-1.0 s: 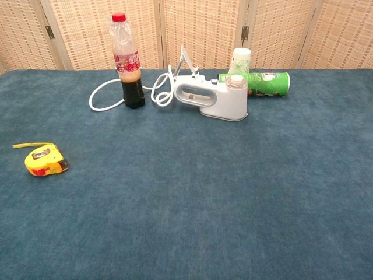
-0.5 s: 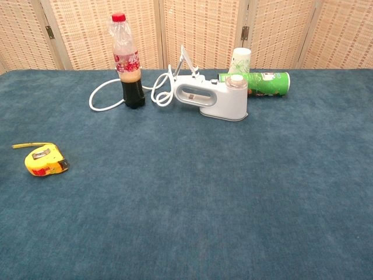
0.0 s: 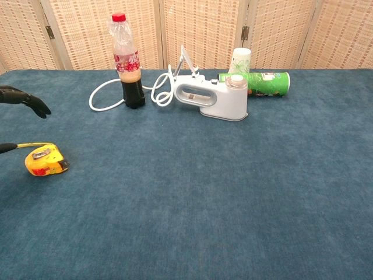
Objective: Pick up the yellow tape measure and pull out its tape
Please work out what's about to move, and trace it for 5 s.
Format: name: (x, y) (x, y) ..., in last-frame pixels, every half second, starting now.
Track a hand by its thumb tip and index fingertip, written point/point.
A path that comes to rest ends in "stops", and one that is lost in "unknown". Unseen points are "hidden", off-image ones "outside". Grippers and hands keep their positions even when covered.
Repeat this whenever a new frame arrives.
yellow tape measure: (45, 160) (45, 160) (44, 162) (35, 168) (33, 169) (33, 169) (33, 169) (34, 167) (46, 154) (76, 114) (107, 83)
left robot hand: (17, 146)/(46, 117) (50, 135)/(69, 140) (47, 138)/(61, 150) (30, 143)/(41, 152) (24, 160)/(38, 148) (23, 184)/(44, 147) (24, 186)/(46, 149) (28, 183)/(44, 152) (41, 170)/(55, 138) (70, 131)/(85, 96) (100, 101)/(115, 62)
right robot hand: outside outside outside outside outside outside outside outside outside (333, 78)/(305, 43) (263, 76)/(243, 51)

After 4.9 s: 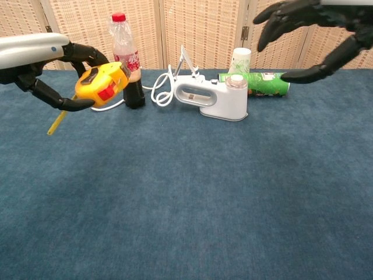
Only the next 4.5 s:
yellow tape measure: (101, 85) (129, 75) (138, 72) (139, 73) (135, 74) (137, 76) (125, 83) (117, 87) (129, 83) (157, 66)
left robot hand: (94, 103)/(110, 64) (124, 94)/(138, 54) (132, 92)/(146, 49) (133, 92)/(147, 51) (128, 93)/(141, 53) (126, 96)/(139, 56) (105, 108)/(116, 71) (80, 120)/(91, 83) (59, 129)/(70, 94) (52, 134)/(61, 99)
right robot hand: (281, 77)/(259, 51) (194, 71)/(180, 50) (175, 67)/(166, 49) (171, 73)/(165, 52) (173, 71)/(178, 63) (171, 69)/(187, 57) (186, 55)/(209, 45) (212, 49)/(237, 36) (257, 37)/(288, 19) (322, 3)/(353, 0)

